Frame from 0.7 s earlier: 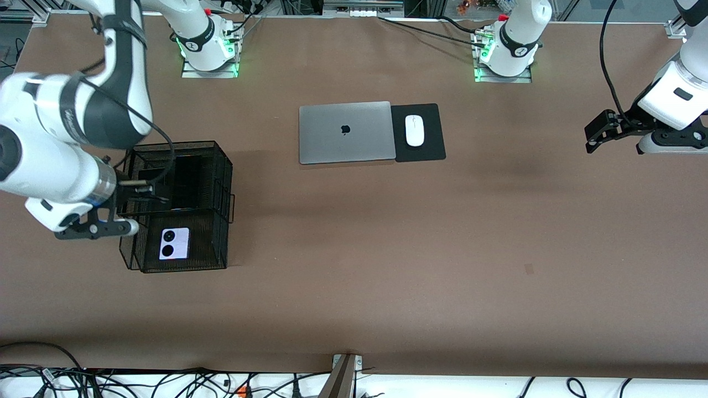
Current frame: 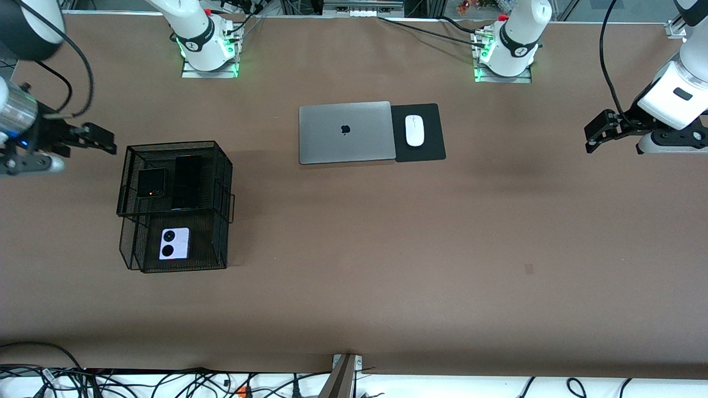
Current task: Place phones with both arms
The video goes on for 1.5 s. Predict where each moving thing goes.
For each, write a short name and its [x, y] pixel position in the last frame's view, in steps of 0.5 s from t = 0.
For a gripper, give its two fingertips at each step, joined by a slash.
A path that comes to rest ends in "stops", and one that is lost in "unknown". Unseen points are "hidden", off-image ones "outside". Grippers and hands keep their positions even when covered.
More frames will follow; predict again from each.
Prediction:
robot's right gripper: [72, 154]/[114, 152] [47, 141]/[91, 141] stops

